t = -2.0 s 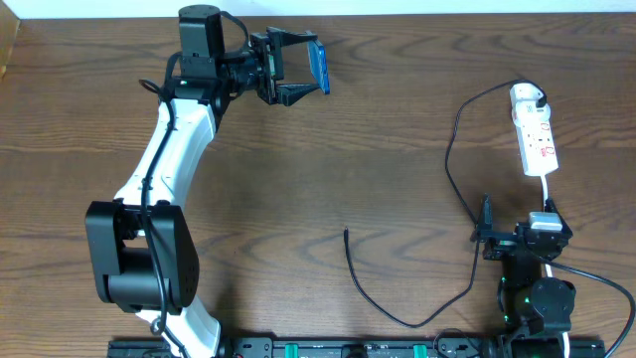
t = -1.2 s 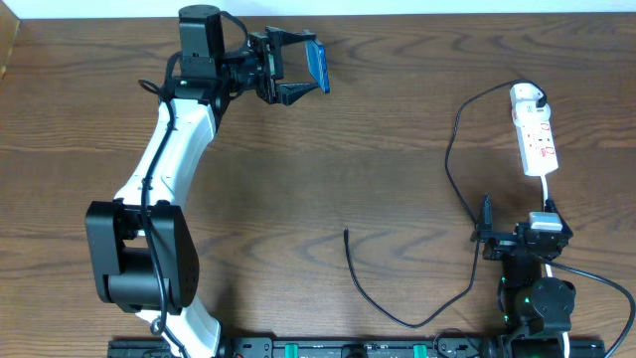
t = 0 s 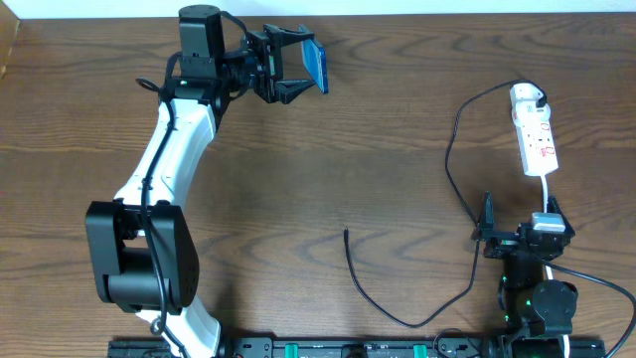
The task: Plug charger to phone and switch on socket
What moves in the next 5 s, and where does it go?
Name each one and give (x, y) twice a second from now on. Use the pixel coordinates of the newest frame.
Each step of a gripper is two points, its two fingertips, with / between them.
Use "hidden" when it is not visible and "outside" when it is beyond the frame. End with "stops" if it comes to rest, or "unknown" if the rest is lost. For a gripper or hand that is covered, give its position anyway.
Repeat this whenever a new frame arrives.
blue Galaxy smartphone: (314, 61) (309, 57) (307, 55) (321, 58) (336, 62) (359, 72) (373, 77) (382, 79) (392, 82) (397, 83) (405, 87)
robot's left gripper: (313, 74)/(312, 37) (307, 70)/(307, 34) (303, 68)/(304, 32) (310, 69)/(312, 34) (332, 76)/(338, 41) (354, 85)/(363, 50) (367, 90)/(377, 57) (375, 95)/(387, 62) (384, 99)/(397, 67) (390, 101)/(404, 69) (397, 105)/(412, 74)
robot's right gripper: (488, 194)/(547, 197) (489, 189)/(544, 194) (484, 183)/(540, 185) (456, 130)/(507, 125) (408, 107)/(456, 86) (388, 106)/(432, 91) (378, 114)/(419, 105) (369, 121)/(410, 110) (376, 115)/(418, 106) (380, 111)/(415, 105) (385, 109)/(415, 105)

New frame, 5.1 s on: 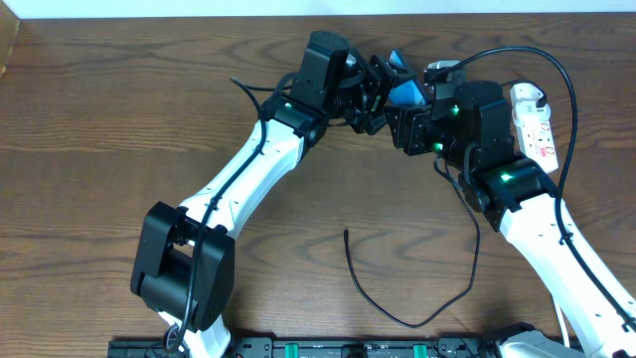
blue Galaxy smartphone: (406, 87) (406, 87) (406, 90) (406, 93) (402, 88) (396, 74) (391, 61) (382, 61) (375, 63) (370, 67) (367, 70)
robot's left gripper: (399, 106)/(414, 75) (399, 106)/(414, 75) (399, 106)/(414, 75) (403, 92)/(408, 80) (378, 97)/(394, 55) (336, 69)/(346, 25) (334, 68)/(345, 24) (352, 75)/(363, 29) (354, 73)/(360, 30) (354, 70)/(360, 34) (355, 63)/(358, 41)
robot's right gripper: (386, 109)/(416, 104) (393, 108)/(414, 105) (400, 108)/(409, 107) (408, 109)/(408, 109) (433, 97)/(433, 97) (432, 78)/(432, 78) (405, 71)/(405, 71) (391, 72)/(391, 72) (382, 76)/(382, 76) (371, 82)/(371, 82) (370, 83)/(370, 83)

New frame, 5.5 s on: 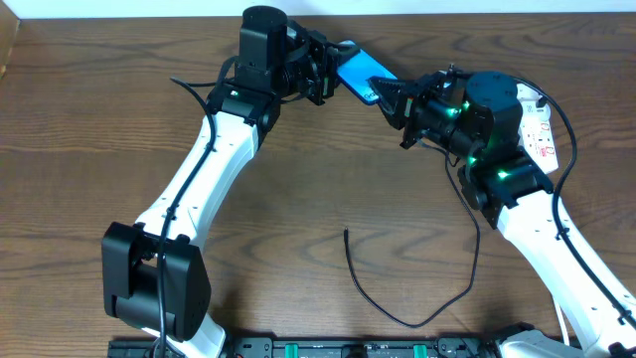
blue Galaxy smartphone: (363, 74) (362, 74) (350, 69) (261, 71) (237, 82) (238, 81) (238, 80) (228, 79) (216, 78) stops
robot's left gripper: (356, 53)/(357, 50) (356, 54)/(356, 52) (335, 46)/(335, 44) (265, 40)/(265, 39) (248, 49)/(248, 48) (247, 47)/(247, 47) (246, 46)/(246, 46) (232, 45)/(232, 44) (220, 44)/(220, 43) stops
robot's right gripper: (370, 83)/(370, 83) (372, 69)/(368, 92) (380, 52)/(374, 101) (375, 70)/(385, 94) (355, 83)/(381, 96) (335, 100)/(381, 107) (319, 177)/(367, 180) (312, 211)/(360, 211) (320, 234)/(364, 234) (318, 241)/(359, 240) (337, 245)/(343, 245)

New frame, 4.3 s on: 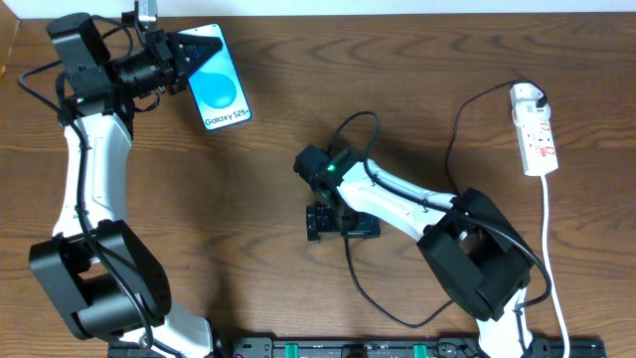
blue Galaxy smartphone: (216, 78) (216, 78) (216, 78) (216, 78) (215, 76) (208, 55) (215, 49) (231, 51) stops
black charging cable: (467, 209) (467, 209) (464, 206) (455, 203) (432, 193) (421, 190) (410, 187) (406, 189) (404, 190) stops
robot's left gripper: (219, 44)/(219, 43) (219, 44)/(219, 43) (219, 44)/(219, 43) (219, 44)/(219, 43) (218, 43)/(218, 42) (210, 18)/(210, 18) (211, 8)/(211, 7) (239, 11)/(239, 10) stops
robot's right gripper: (318, 238)/(361, 237) (329, 244)/(353, 244) (339, 245)/(339, 245) (326, 205)/(326, 205) (280, 138)/(280, 138) (269, 131)/(269, 131) (269, 125)/(269, 125) (259, 138)/(259, 138) (258, 135)/(258, 135) (257, 129)/(257, 129) (256, 125)/(256, 125)

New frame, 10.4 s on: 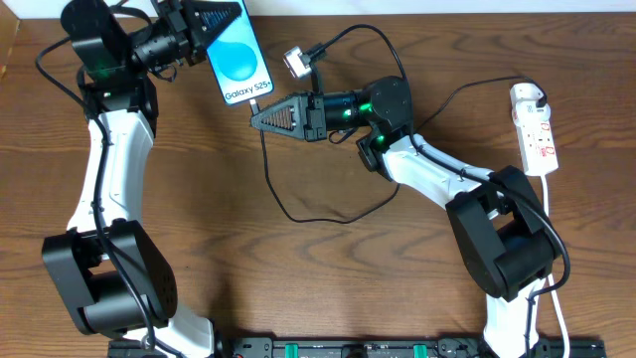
blue Galaxy smartphone: (234, 50) (235, 50) (235, 51) (235, 53) (236, 54) (238, 57) (239, 60) stops
robot's left gripper: (238, 9)/(238, 8) (238, 9)/(238, 8) (239, 10)/(239, 9) (240, 12)/(240, 11) (244, 12)/(244, 12) (246, 15)/(246, 15) (248, 20)/(248, 20) (253, 26)/(253, 25) stops
robot's right gripper: (255, 123)/(255, 123) (255, 123)/(255, 123) (255, 123)/(255, 123) (254, 124)/(254, 124) (254, 124)/(254, 124) (253, 126)/(253, 126) (252, 130)/(252, 130) (254, 122)/(252, 119) (262, 118)/(257, 110) (294, 87)/(295, 93) (291, 114)/(305, 129)

